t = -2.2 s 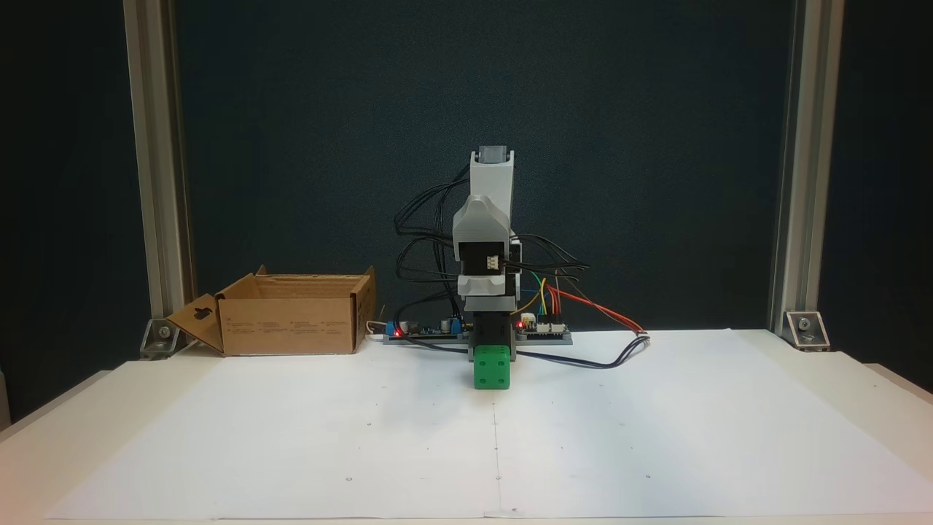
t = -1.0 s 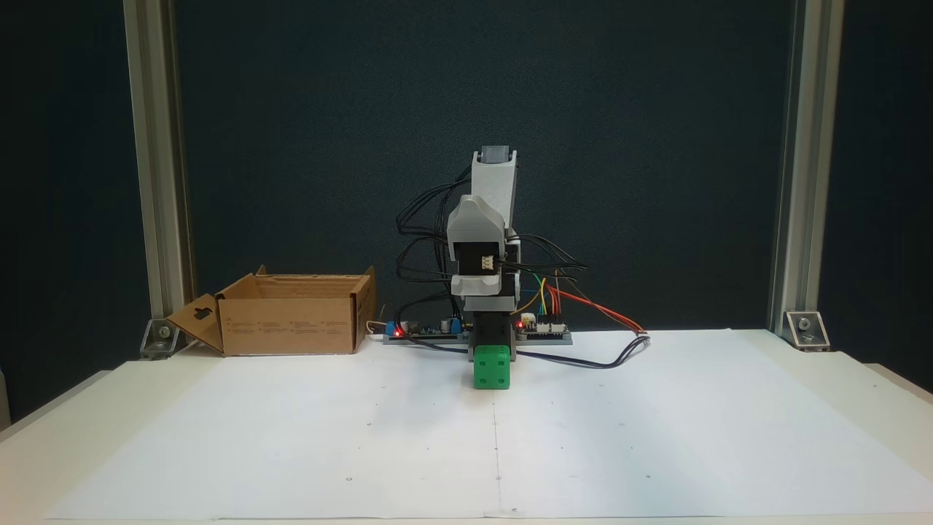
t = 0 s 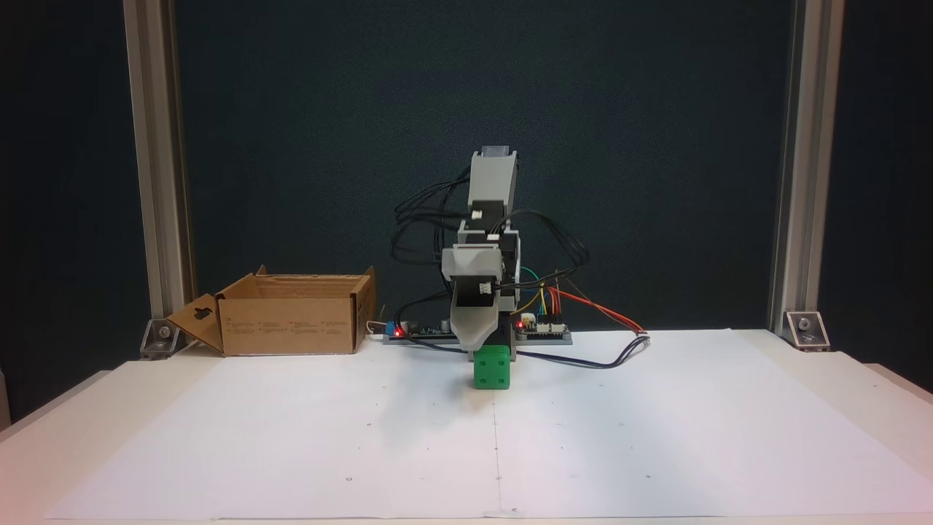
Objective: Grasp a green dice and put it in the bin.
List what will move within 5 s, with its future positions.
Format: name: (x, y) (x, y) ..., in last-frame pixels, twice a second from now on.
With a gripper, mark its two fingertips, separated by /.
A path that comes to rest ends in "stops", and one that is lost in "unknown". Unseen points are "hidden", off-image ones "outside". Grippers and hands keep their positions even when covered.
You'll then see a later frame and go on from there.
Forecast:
gray robot gripper: (465, 268)/(471, 349) (473, 292)/(478, 327) (480, 306)/(484, 306) (481, 302)/(485, 301) (483, 314)/(487, 312) (487, 336)/(490, 332) (489, 354)/(491, 347) (488, 363)/(490, 354) (485, 369)/(489, 359) (483, 374)/(487, 362) (482, 384)/(487, 369)

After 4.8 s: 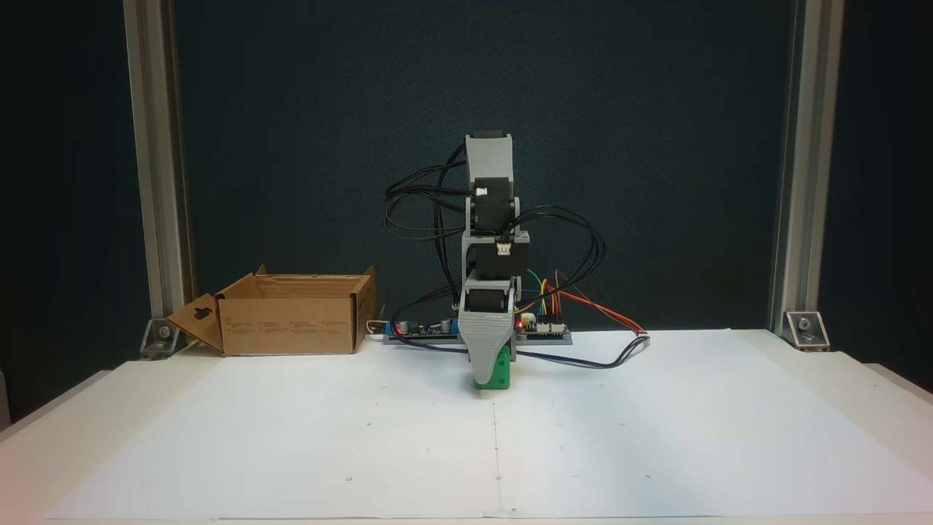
green dice: (491, 367) (491, 367) (491, 367) (491, 367) (491, 369) (485, 314) (441, 244) (323, 254) (309, 273) hidden hidden
gray robot gripper: (483, 382)/(487, 367) (482, 388)/(487, 371) (481, 394)/(487, 375) (484, 395)/(488, 375) (485, 391)/(488, 373) (475, 333)/(482, 323) (425, 259)/(443, 258) (294, 259)/(341, 266) (281, 275)/(327, 281) (255, 253)/(312, 275) (270, 150)/(314, 220)

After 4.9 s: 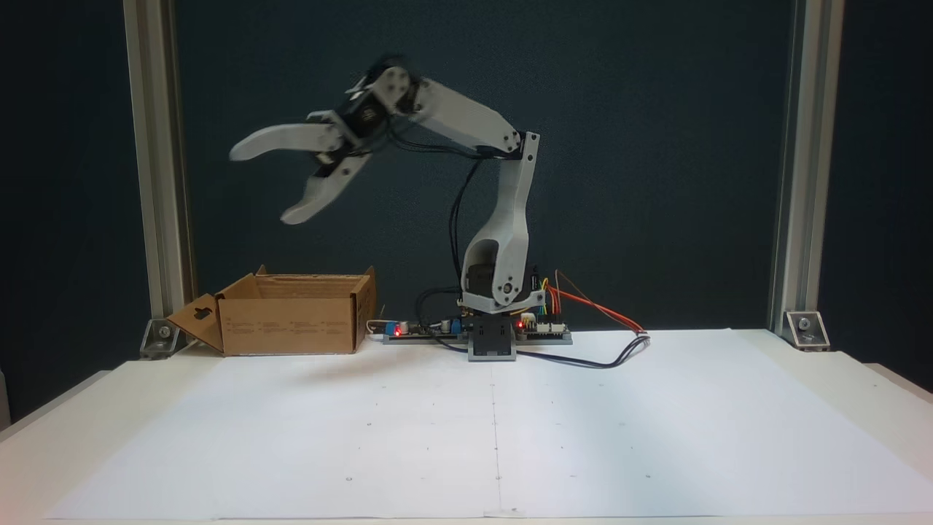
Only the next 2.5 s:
gray robot gripper: (232, 155)/(283, 220) (424, 134)/(438, 218) (471, 239)/(477, 315) (470, 263)/(474, 341) (472, 230)/(475, 314) (474, 201)/(477, 286)

